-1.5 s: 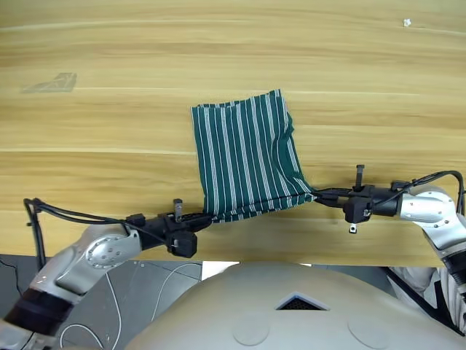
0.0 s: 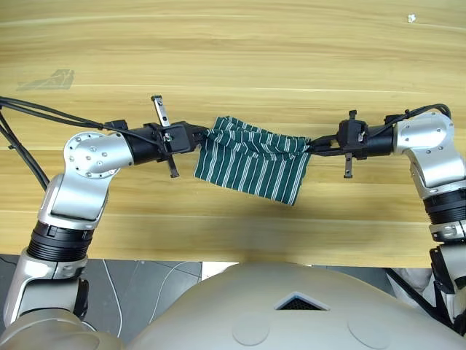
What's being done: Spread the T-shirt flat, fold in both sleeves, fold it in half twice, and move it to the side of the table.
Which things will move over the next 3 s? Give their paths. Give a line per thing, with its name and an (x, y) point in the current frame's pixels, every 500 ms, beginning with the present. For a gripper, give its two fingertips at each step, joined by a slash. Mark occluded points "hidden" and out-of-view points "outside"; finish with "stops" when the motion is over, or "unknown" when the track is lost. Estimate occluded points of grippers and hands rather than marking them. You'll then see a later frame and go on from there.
green striped T-shirt: (252, 159) (253, 159) (253, 159) (253, 159) (309, 128) (347, 134) (353, 147)
left gripper: (211, 131)/(211, 134) (178, 77)/(194, 99) (168, 74)/(191, 92) (157, 71)/(188, 84) (158, 80)/(190, 92) (167, 91)/(197, 101) (173, 69)/(207, 76)
right gripper: (306, 149)/(306, 145) (313, 125)/(317, 114) (278, 135)/(281, 122) (243, 144)/(244, 130) (314, 112)/(321, 104) (379, 89)/(392, 86) (373, 61)/(388, 60)

